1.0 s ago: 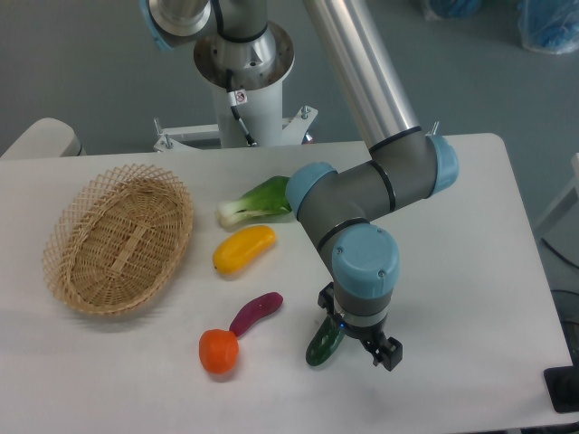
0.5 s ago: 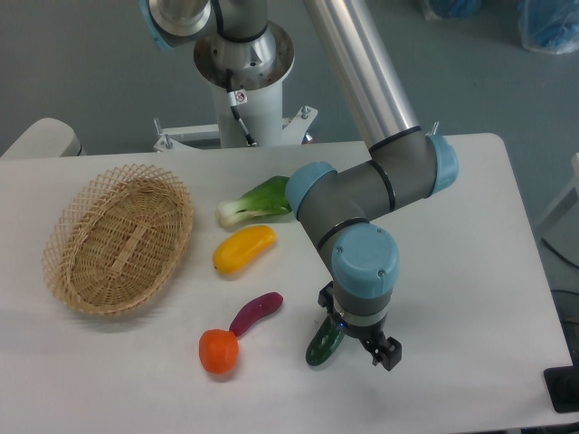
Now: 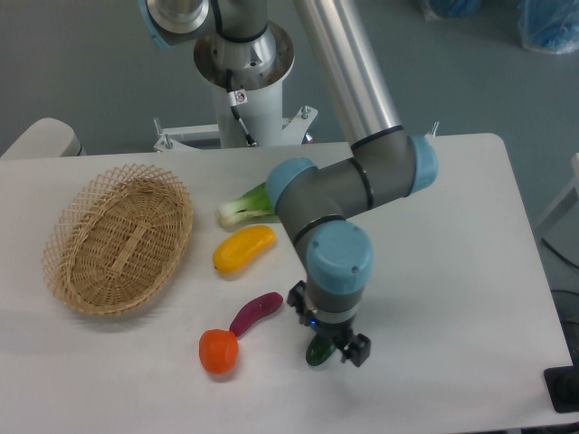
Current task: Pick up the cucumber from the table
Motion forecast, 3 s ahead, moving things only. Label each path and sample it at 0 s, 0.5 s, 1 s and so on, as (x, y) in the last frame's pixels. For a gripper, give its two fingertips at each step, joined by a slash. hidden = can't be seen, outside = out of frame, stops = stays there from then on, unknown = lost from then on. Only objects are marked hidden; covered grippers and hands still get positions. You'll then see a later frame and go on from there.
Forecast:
dark green cucumber: (337, 326) (337, 326) (337, 326) (337, 326) (337, 326) (364, 321) (385, 316)
robot gripper: (313, 316)/(345, 333) (303, 326)/(334, 344) (307, 330)/(334, 346) (310, 333)/(334, 348) (314, 336)/(335, 349) (342, 331)/(363, 344) (364, 327)/(385, 340)

